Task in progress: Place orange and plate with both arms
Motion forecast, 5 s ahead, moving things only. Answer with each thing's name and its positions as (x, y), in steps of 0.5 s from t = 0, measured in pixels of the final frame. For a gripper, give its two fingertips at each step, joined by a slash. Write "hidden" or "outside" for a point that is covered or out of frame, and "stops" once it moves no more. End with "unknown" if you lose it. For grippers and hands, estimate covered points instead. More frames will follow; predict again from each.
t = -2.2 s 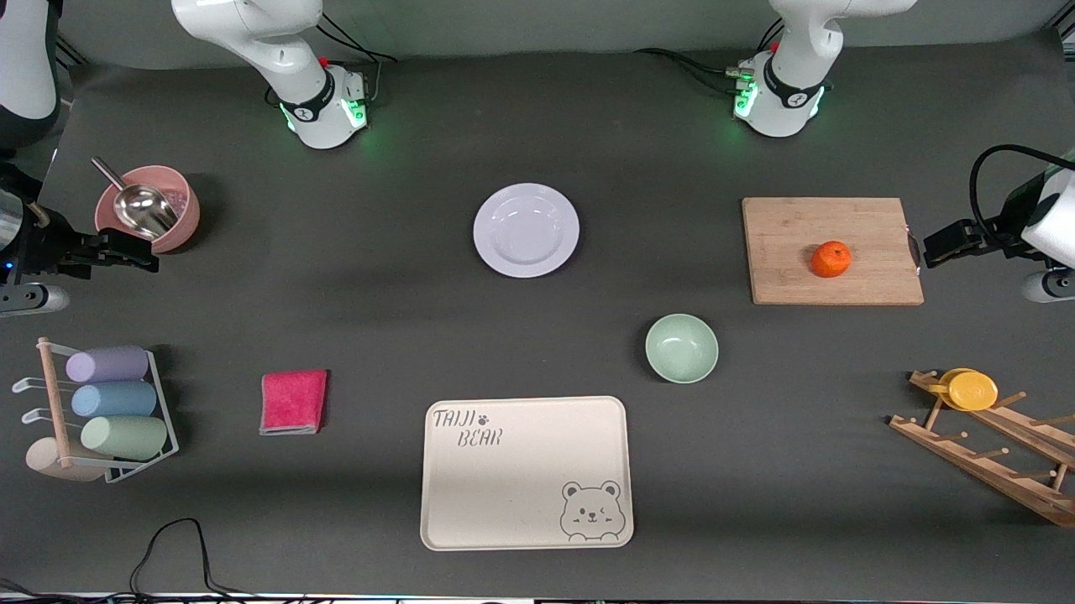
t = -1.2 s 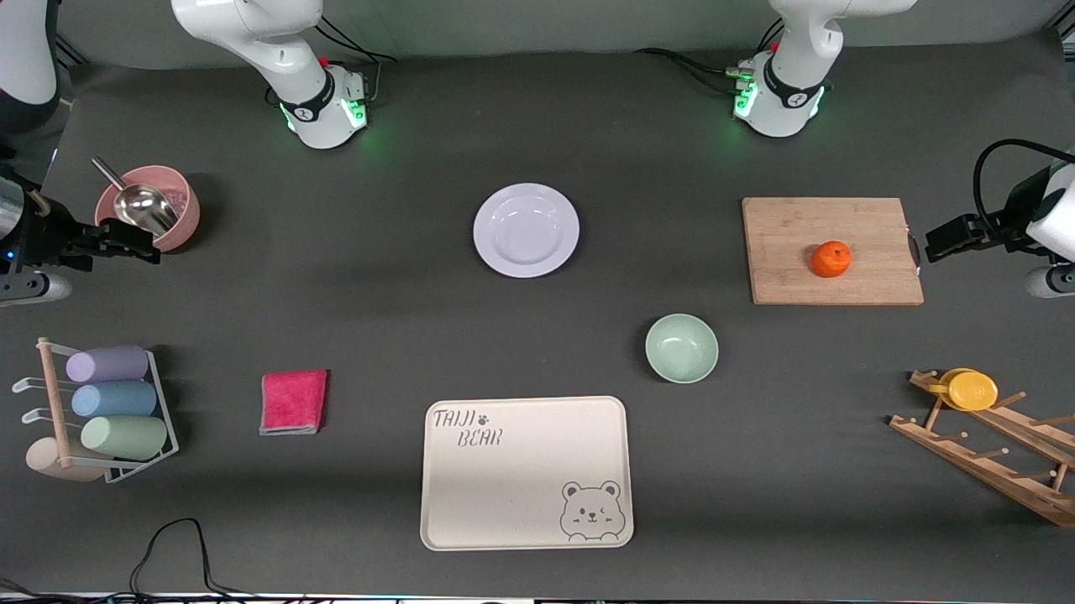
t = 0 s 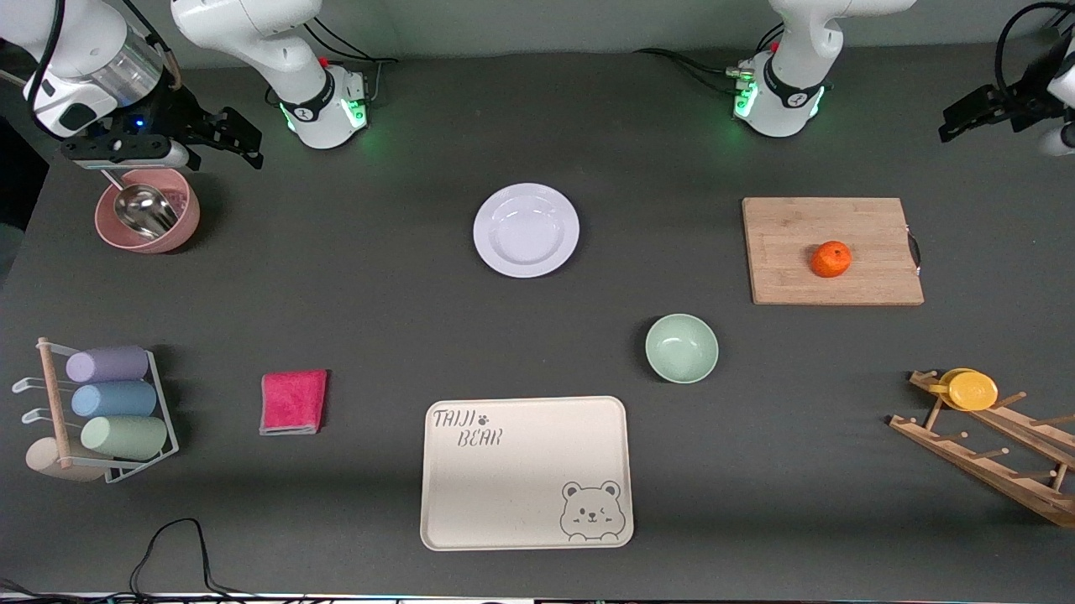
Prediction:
orange: (830, 258) (830, 258) (830, 258) (830, 259) (832, 261) (837, 263) (873, 253) (948, 223) (964, 203) (922, 205) hidden
robot's left gripper: (945, 136)/(1012, 126) (872, 201)/(926, 195) (830, 241)/(876, 236) (813, 257)/(857, 252) (814, 257)/(856, 253) (819, 259)/(849, 255) (842, 255)/(875, 251) (941, 218)/(986, 212) (956, 203)/(1005, 197) (823, 198)/(868, 191) (647, 213)/(687, 203)
robot's right gripper: (201, 166)/(258, 164) (254, 160)/(295, 144) (329, 186)/(353, 163) (377, 204)/(388, 180) (398, 221)/(407, 199) (408, 220)/(415, 199) (408, 219)/(416, 199) (414, 216)/(419, 203) stops

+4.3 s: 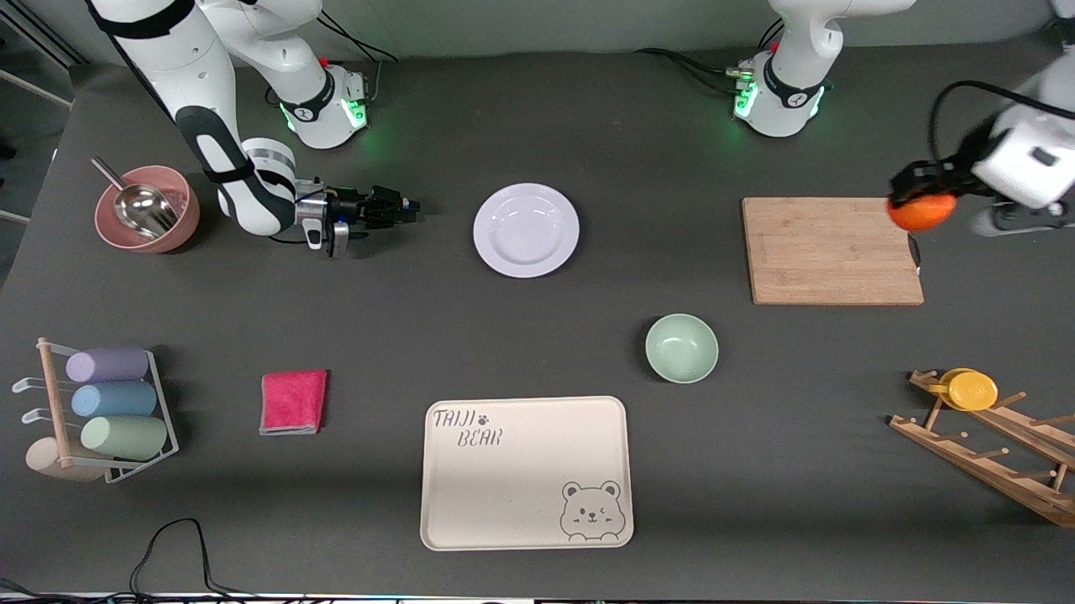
orange: (922, 205) hidden hidden hidden hidden (532, 238) stops
robot's left gripper: (894, 202)/(940, 196) (713, 206)/(755, 196) (581, 221)/(618, 212) (522, 225)/(554, 217) (515, 231)/(544, 223) (513, 232)/(542, 225) (506, 236)/(546, 225) (555, 265)/(601, 253) (748, 287)/(808, 275) (886, 288)/(950, 280) (927, 279)/(991, 271)
robot's right gripper: (416, 215)/(420, 206) (415, 217)/(420, 207) (417, 218)/(421, 208) (418, 220)/(422, 210) (420, 220)/(423, 209) (420, 220)/(423, 209) (420, 222)/(423, 211) (434, 228)/(437, 218) (465, 236)/(468, 226) (491, 235)/(494, 227) (493, 234)/(493, 233)

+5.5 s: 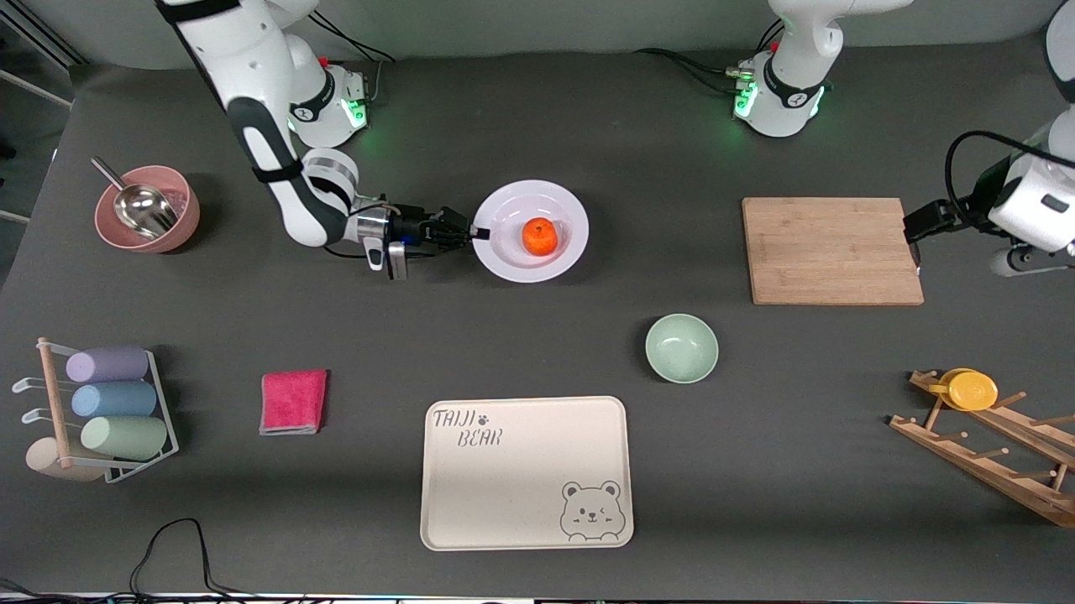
orange: (539, 237) (529, 270) (526, 360) (530, 452) (536, 466) (534, 460) stops
pale lavender plate: (531, 230) (520, 264) (514, 353) (518, 442) (524, 458) (523, 452) stops
robot's right gripper: (489, 236)/(489, 235) (467, 248)/(467, 247) (468, 352)/(468, 351) (469, 446)/(469, 446) (477, 457)/(477, 457) (478, 451)/(479, 451) (477, 450)/(480, 449) (470, 452)/(479, 448) (424, 448)/(443, 441) (300, 415)/(337, 394) (175, 331)/(228, 319)

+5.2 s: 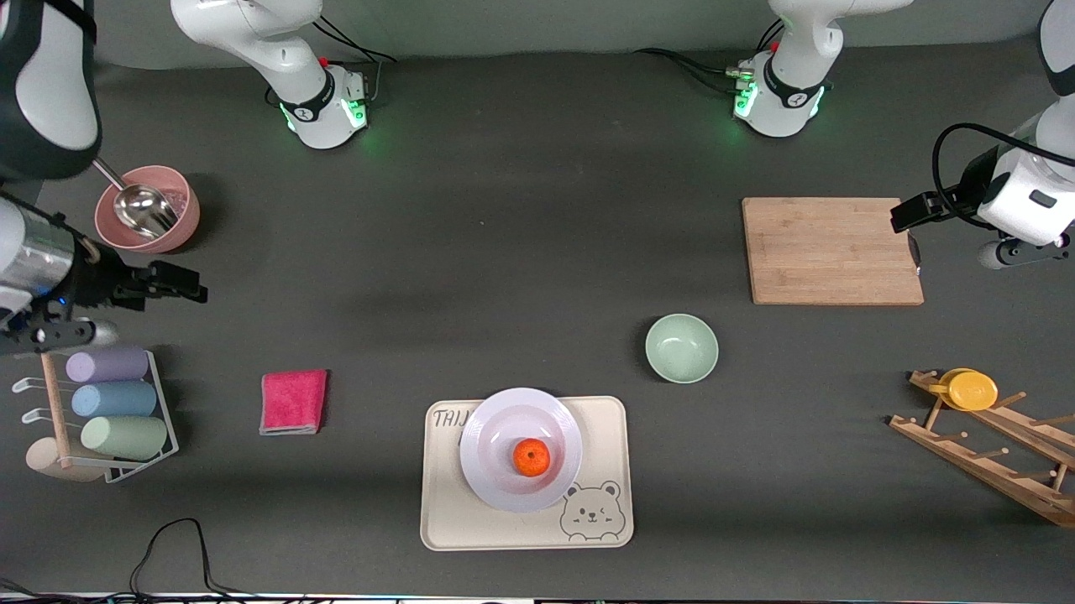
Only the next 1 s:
robot's right gripper: (147, 305)/(204, 297) (119, 266)/(179, 264) (103, 271)/(164, 269)

